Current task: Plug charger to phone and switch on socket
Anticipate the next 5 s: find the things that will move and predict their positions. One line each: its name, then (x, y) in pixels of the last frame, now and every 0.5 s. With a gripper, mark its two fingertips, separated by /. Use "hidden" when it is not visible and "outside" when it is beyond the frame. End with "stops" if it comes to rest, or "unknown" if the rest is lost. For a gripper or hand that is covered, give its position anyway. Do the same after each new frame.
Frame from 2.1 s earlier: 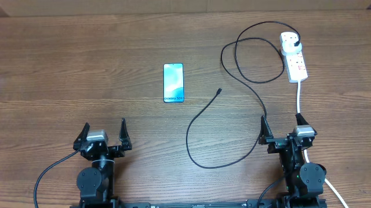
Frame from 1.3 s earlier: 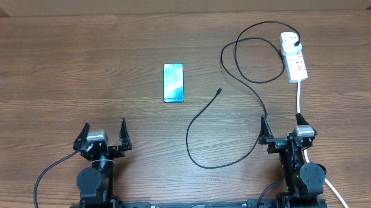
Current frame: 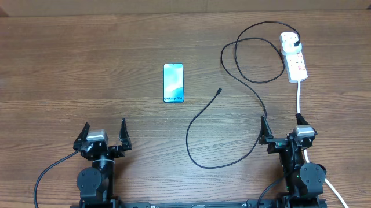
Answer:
robot's left gripper: (90, 124)/(122, 121) (90, 124)/(122, 121) (90, 124)/(122, 121) (90, 124)/(122, 121) (90, 124)/(122, 121) (97, 122)/(128, 121) (113, 112)/(142, 129) (112, 83)/(141, 79) (149, 84)/(182, 79) (157, 83)/(185, 76) (162, 86)/(188, 82)

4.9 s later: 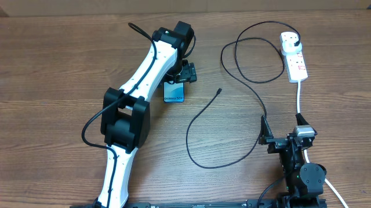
blue-screen smartphone: (173, 83) (173, 83) (173, 83) (173, 83) (173, 83) (173, 83) (173, 83) (173, 83) (174, 84) (172, 90) (176, 95)
robot's left gripper: (163, 87)/(189, 82) (161, 89)/(186, 85) (162, 83)/(186, 80) (161, 83)/(185, 81) (162, 83)/(186, 82) (163, 84)/(184, 83) (164, 85)/(184, 83) (164, 85)/(183, 84) (165, 86)/(183, 85) (163, 92)/(181, 91) (175, 97)/(193, 92)

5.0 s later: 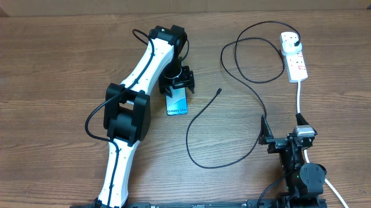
robot's left gripper: (175, 97)/(193, 92) (164, 95)/(189, 89) (162, 92)/(187, 89) (161, 94)/(186, 91) (163, 96)/(187, 92) (163, 99)/(187, 93) (164, 95)/(189, 92) stops

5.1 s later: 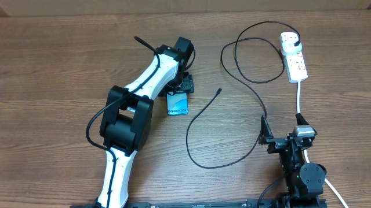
blue-screen smartphone: (177, 95) (177, 97) (177, 99) (178, 101) (178, 101) (178, 101) (176, 101) (174, 99) (177, 96) (183, 88) (185, 75)
robot's left gripper: (167, 97)/(187, 94) (168, 97)/(186, 95) (169, 99)/(186, 97) (169, 102)/(186, 99) (169, 101)/(185, 99) (169, 100)/(185, 98) (167, 100)/(183, 97) (165, 98)/(181, 95) (171, 98)/(185, 90) (178, 91)/(188, 80) (181, 79)/(186, 64)

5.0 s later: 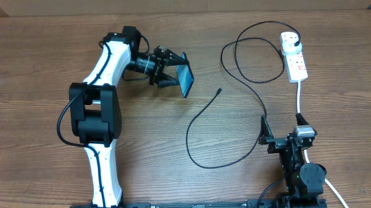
blue-screen smartphone: (185, 75) (177, 68) (177, 67) (177, 67) (178, 69) (183, 71) (183, 72) (184, 73) (185, 74) stops
robot's left gripper: (181, 79)/(186, 64) (176, 73)/(178, 56) (175, 72)/(177, 56) (175, 73)/(177, 56) (175, 74)/(178, 58) (182, 78)/(186, 62) (183, 79)/(187, 61) (183, 80)/(187, 62) (188, 82)/(193, 64) stops
robot's right gripper: (265, 117)/(296, 114) (244, 129)/(266, 115) (247, 126)/(269, 115) (226, 101)/(239, 93) (187, 99)/(214, 95) (182, 76)/(210, 79) (185, 75)/(205, 78) (186, 75)/(202, 78) (188, 76)/(201, 78) (192, 76)/(202, 77) (195, 76)/(201, 77)

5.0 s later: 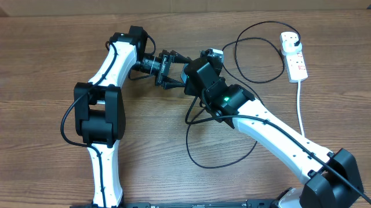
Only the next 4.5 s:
blue-screen smartphone: (187, 75) (187, 75) (188, 76) hidden (216, 55) (206, 53) (191, 50) (182, 50) (181, 46) (180, 44)
robot's left gripper: (187, 82)/(193, 65) (187, 83)/(193, 65) (187, 84)/(193, 63) (184, 80)/(191, 56) (145, 66)/(159, 45) (127, 74)/(149, 57) (167, 64)/(177, 35) (177, 53)/(180, 33) (177, 49)/(179, 35) (179, 44)/(180, 40)
robot's right gripper: (195, 76)/(201, 77) (196, 76)/(200, 77) (198, 77)/(198, 77) (202, 77)/(202, 77) (216, 56)/(216, 56) (227, 41)/(227, 41) (210, 49)/(210, 49) (196, 52)/(196, 52) (194, 49)/(194, 49) (190, 46)/(190, 46)

